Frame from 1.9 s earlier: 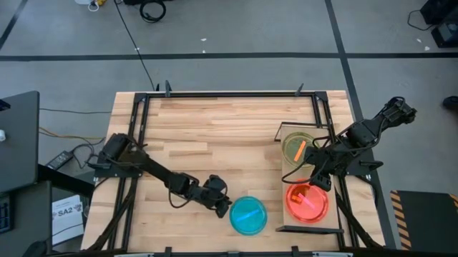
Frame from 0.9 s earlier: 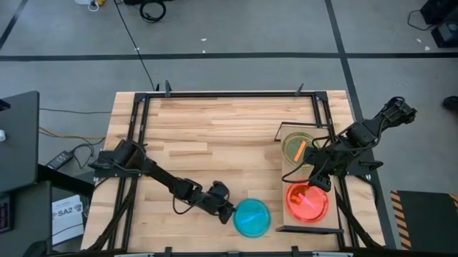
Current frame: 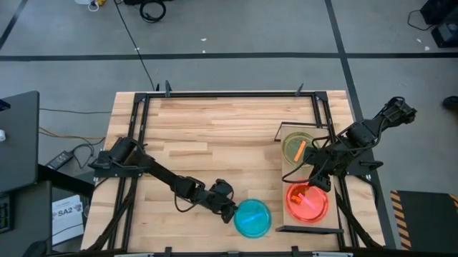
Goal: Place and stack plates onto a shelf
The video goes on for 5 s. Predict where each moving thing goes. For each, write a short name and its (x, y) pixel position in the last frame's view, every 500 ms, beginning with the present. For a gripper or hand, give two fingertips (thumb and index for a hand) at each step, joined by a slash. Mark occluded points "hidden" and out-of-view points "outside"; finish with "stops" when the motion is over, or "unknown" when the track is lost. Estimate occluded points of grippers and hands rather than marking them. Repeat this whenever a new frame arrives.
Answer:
translucent blue plate: (253, 218) (253, 218) (253, 218) (254, 221) (251, 223) (248, 218) (243, 195) (243, 166) (245, 154) stops
robot's left gripper: (235, 205)/(238, 209) (238, 201)/(240, 206) (238, 203)/(240, 208) (240, 206)/(242, 211) (241, 208)/(241, 209) (241, 202)/(241, 202) (235, 178)/(235, 178) (231, 149)/(231, 149) (231, 138)/(231, 138) stops
robot's right gripper: (310, 186)/(311, 179) (310, 186)/(311, 179) (310, 186)/(311, 179) (310, 186)/(311, 179) (310, 186)/(311, 179) (309, 185)/(310, 178) (298, 173)/(300, 166) (284, 154)/(287, 148) (268, 148)/(272, 141) (263, 141)/(268, 135) (260, 145)/(263, 139)

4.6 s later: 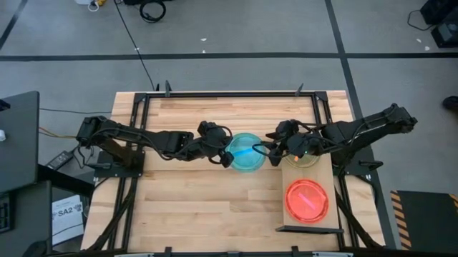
translucent blue plate: (246, 152) (247, 152) (248, 152) (248, 152) (249, 152) (256, 150) (274, 147) (286, 149) (298, 151) (303, 153) (303, 153)
robot's right gripper: (262, 142)/(266, 135) (259, 145)/(263, 140) (260, 143)/(262, 140) (261, 141)/(261, 141) (261, 141)/(261, 141) (269, 137)/(269, 137) (289, 134)/(289, 134) (310, 139)/(310, 139) (315, 136)/(315, 136) (314, 140)/(314, 139) (314, 140)/(314, 140)

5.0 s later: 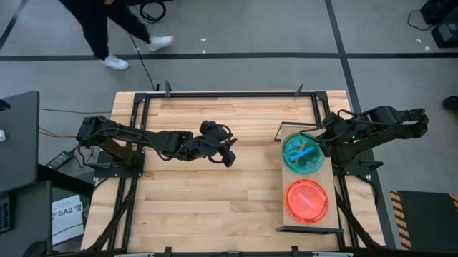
robot's left gripper: (232, 135)/(236, 139) (232, 135)/(236, 139) (234, 137)/(237, 142) (239, 140)/(240, 143) (216, 132)/(216, 133) (184, 134)/(184, 135) (172, 142)/(173, 142) (171, 143)/(171, 143) (171, 144)/(171, 145) (172, 143)/(172, 144) (174, 133)/(174, 133)
robot's right gripper: (314, 140)/(314, 140) (312, 140)/(315, 137) (310, 141)/(313, 137) (294, 138)/(295, 134) (296, 138)/(296, 138) (299, 138)/(299, 138) (299, 142)/(299, 142) (297, 147)/(297, 147) (292, 151)/(292, 151) (290, 150)/(290, 150) (290, 145)/(290, 145)

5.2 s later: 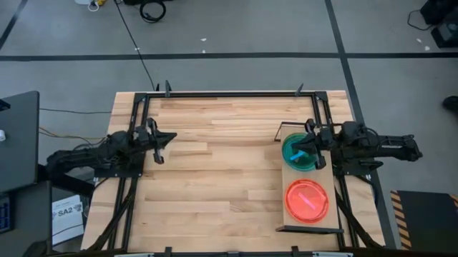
human hand: outside outside outside outside outside outside outside (37, 254)/(19, 241) (34, 254)/(26, 241) (31, 256)/(34, 245) (32, 256)/(36, 248)

